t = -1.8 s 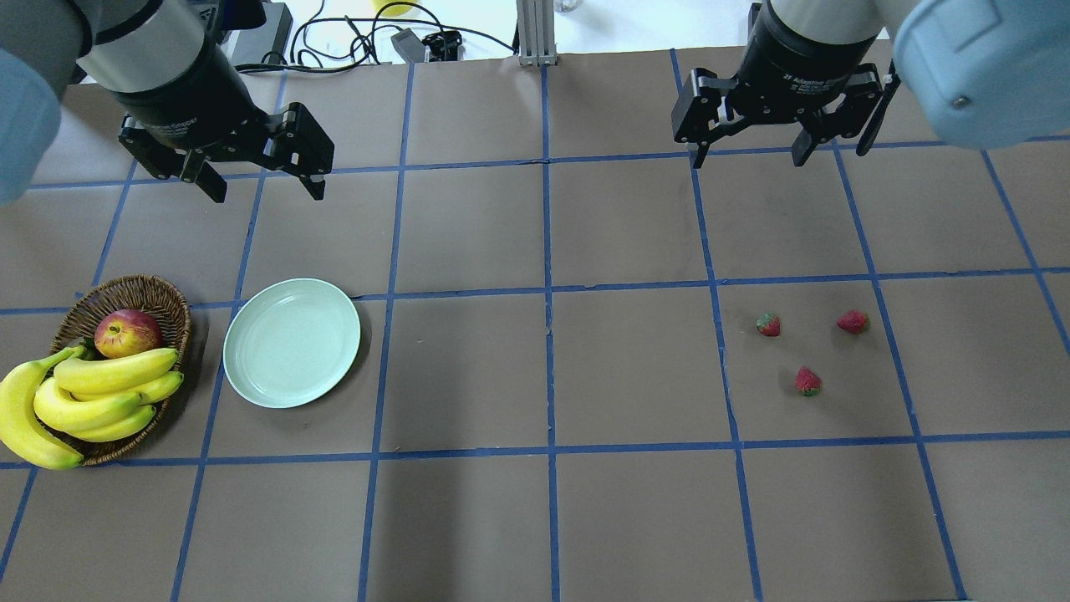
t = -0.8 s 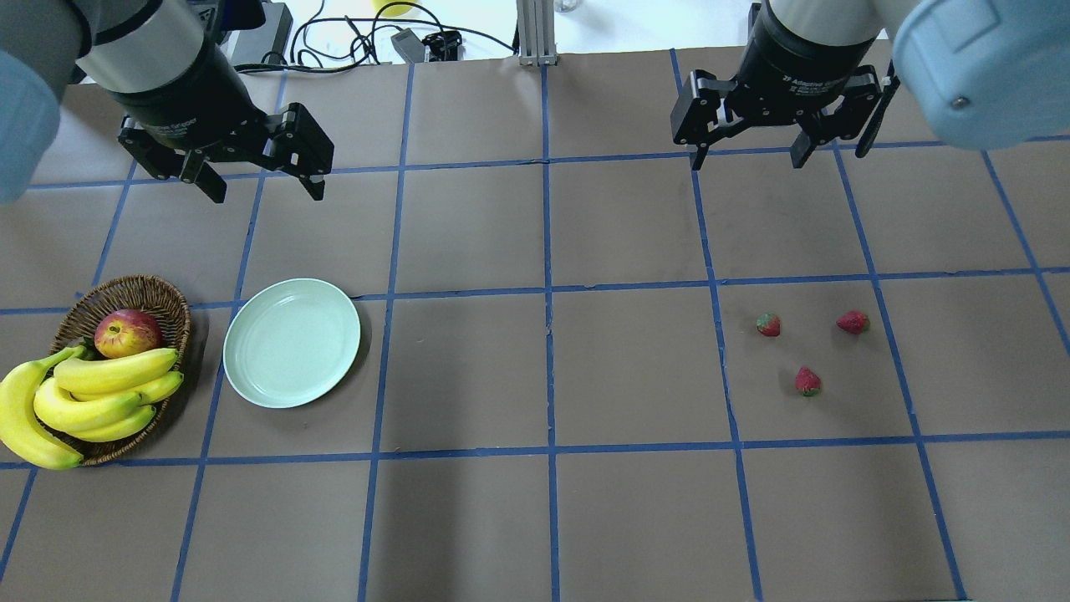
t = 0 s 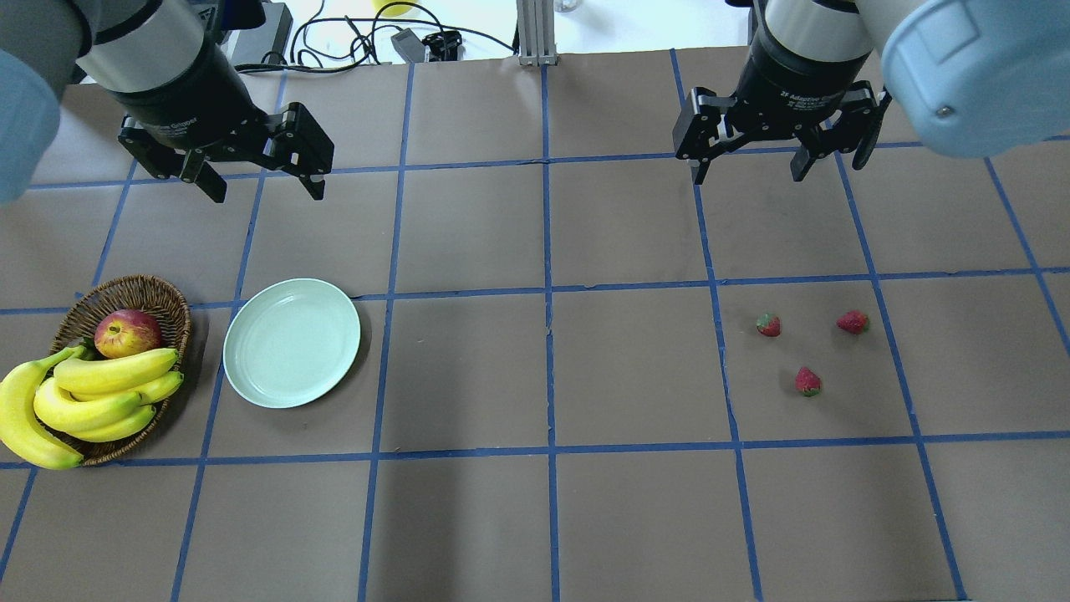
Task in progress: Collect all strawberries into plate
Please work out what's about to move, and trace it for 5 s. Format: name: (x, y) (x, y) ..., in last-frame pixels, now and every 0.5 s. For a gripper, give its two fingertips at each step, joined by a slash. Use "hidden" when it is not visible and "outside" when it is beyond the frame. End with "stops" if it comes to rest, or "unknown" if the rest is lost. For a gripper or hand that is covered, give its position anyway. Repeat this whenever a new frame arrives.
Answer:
red strawberry: (767, 324) (767, 324) (767, 324) (767, 324) (767, 324) (740, 311) (663, 304) (563, 301) (526, 301) stops
robot's right gripper: (698, 178)/(788, 175) (732, 215)/(814, 212) (755, 287)/(823, 285) (743, 332)/(801, 329) (754, 332)/(781, 331) (743, 315)/(765, 315) (654, 308)/(675, 311) (535, 296)/(555, 302) (510, 306)/(530, 312) (529, 298)/(585, 307) (667, 302)/(733, 303)

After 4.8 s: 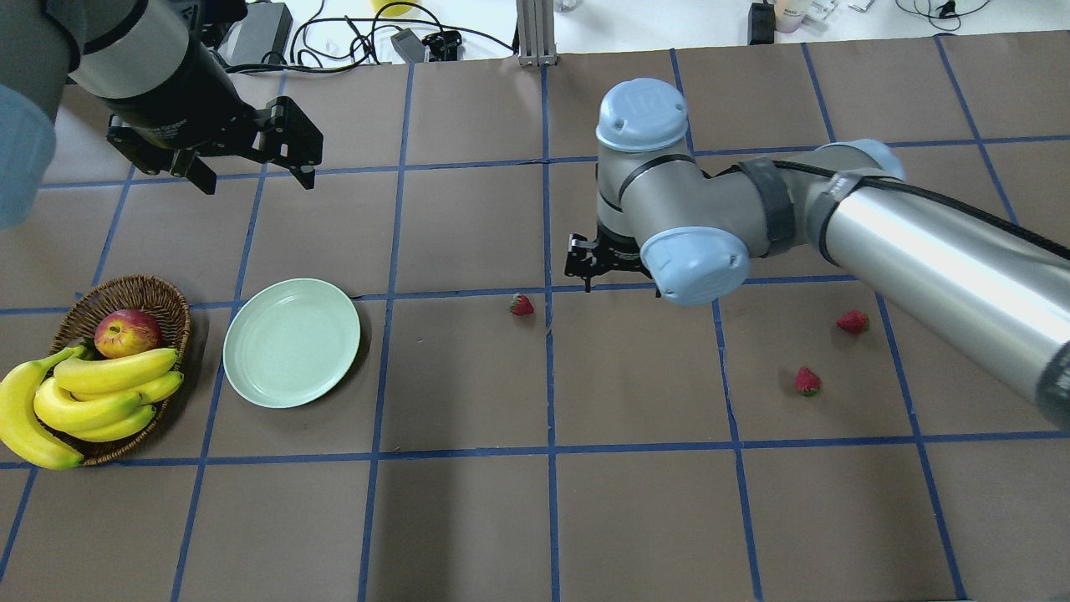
red strawberry: (522, 306) (522, 306) (522, 306) (522, 306) (522, 306) (516, 304) (470, 287) (424, 270) (376, 271) (324, 302) (295, 314)
red strawberry: (808, 381) (808, 381) (808, 381) (809, 383) (784, 367) (723, 364) (696, 357) (670, 350) (625, 341) (554, 327) (517, 321)
robot's left gripper: (219, 188)/(309, 181) (266, 212)/(347, 182) (396, 231)/(454, 188) (476, 266)/(519, 225) (499, 310)/(538, 272) (504, 319)/(538, 287) (513, 314)/(528, 301) (459, 280)/(477, 271) (351, 272)/(371, 269) (300, 310)/(319, 310) (280, 312)/(315, 313)
robot's right gripper: (592, 289)/(655, 294) (720, 327)/(785, 325) (772, 373)/(832, 367) (789, 390)/(816, 387) (767, 373)/(790, 372) (706, 369)/(728, 371) (684, 366)/(707, 369) (675, 362)/(697, 365) (599, 338)/(620, 344) (524, 319)/(543, 328) (506, 326)/(528, 336)

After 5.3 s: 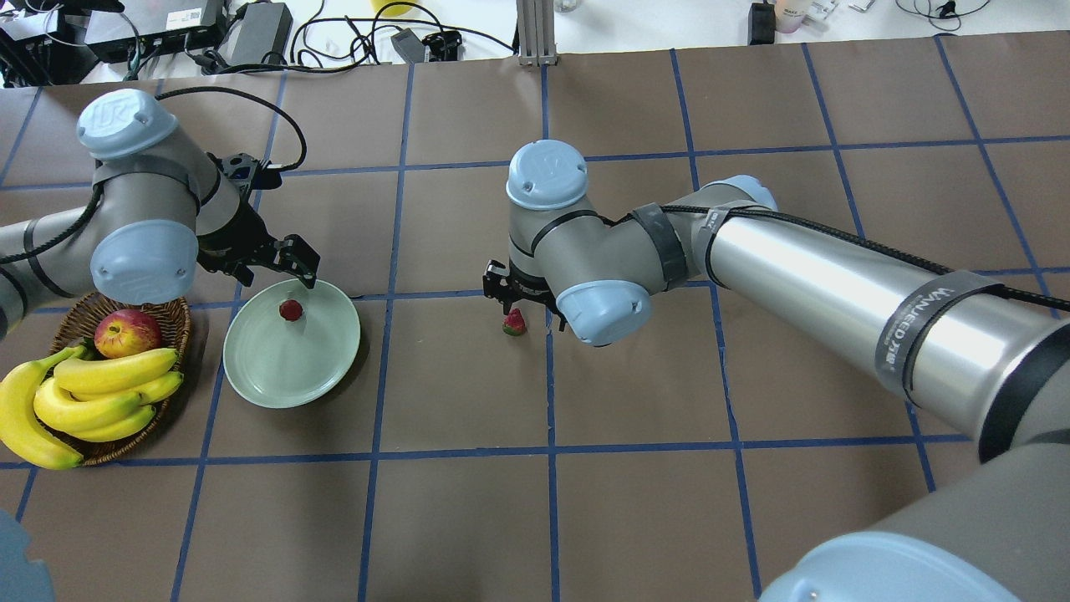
red strawberry: (515, 323) (515, 323) (515, 323) (515, 323) (513, 321) (500, 309) (401, 278) (324, 280) (294, 319) (296, 325) (301, 326)
red strawberry: hidden hidden (853, 321) (853, 321) (850, 320) (836, 314) (734, 314) (625, 318) (537, 326) (519, 337) (518, 339)
robot's left gripper: (256, 283)/(313, 284) (298, 252)/(359, 254) (428, 255)/(488, 254) (487, 295)/(542, 295) (491, 320)/(541, 321) (501, 315)/(520, 315) (405, 267)/(426, 267) (298, 279)/(319, 279) (293, 320)/(313, 320) (274, 303)/(316, 303) (270, 256)/(331, 258)
robot's right gripper: (512, 312)/(559, 326) (638, 288)/(702, 293) (791, 302)/(855, 301) (824, 311)/(881, 308) (821, 324)/(866, 321) (822, 322)/(848, 321) (738, 302)/(764, 302) (603, 324)/(628, 330) (522, 324)/(547, 333) (503, 334)/(536, 345) (524, 301)/(584, 312)

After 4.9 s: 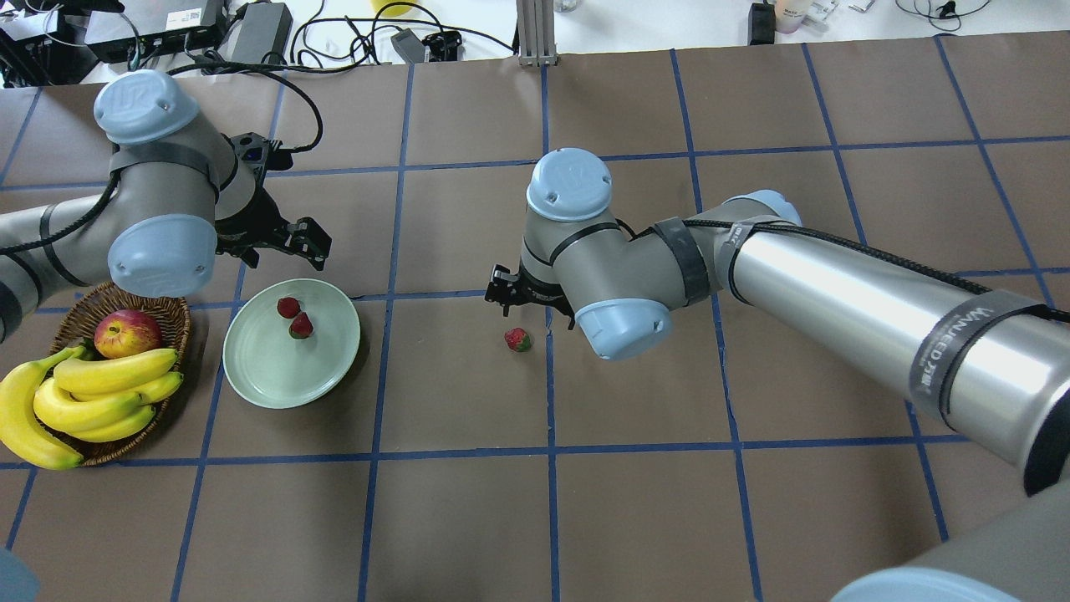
red strawberry: (518, 339) (518, 339) (518, 339) (518, 339) (518, 339) (516, 335) (453, 307) (376, 296) (335, 324) (303, 355) (288, 369)
robot's left gripper: (262, 263)/(322, 265) (338, 252)/(402, 252) (438, 284)/(501, 277) (485, 319)/(544, 310) (489, 340)/(544, 333) (505, 340)/(532, 336) (469, 308)/(490, 306) (329, 280)/(351, 281) (293, 314)/(315, 316) (275, 308)/(326, 311) (249, 221)/(313, 226)
robot's right gripper: (509, 312)/(568, 325) (608, 272)/(675, 280) (686, 220)/(763, 228) (709, 168)/(797, 174) (714, 169)/(806, 175) (717, 144)/(810, 147) (724, 149)/(820, 152) (719, 135)/(815, 138) stops

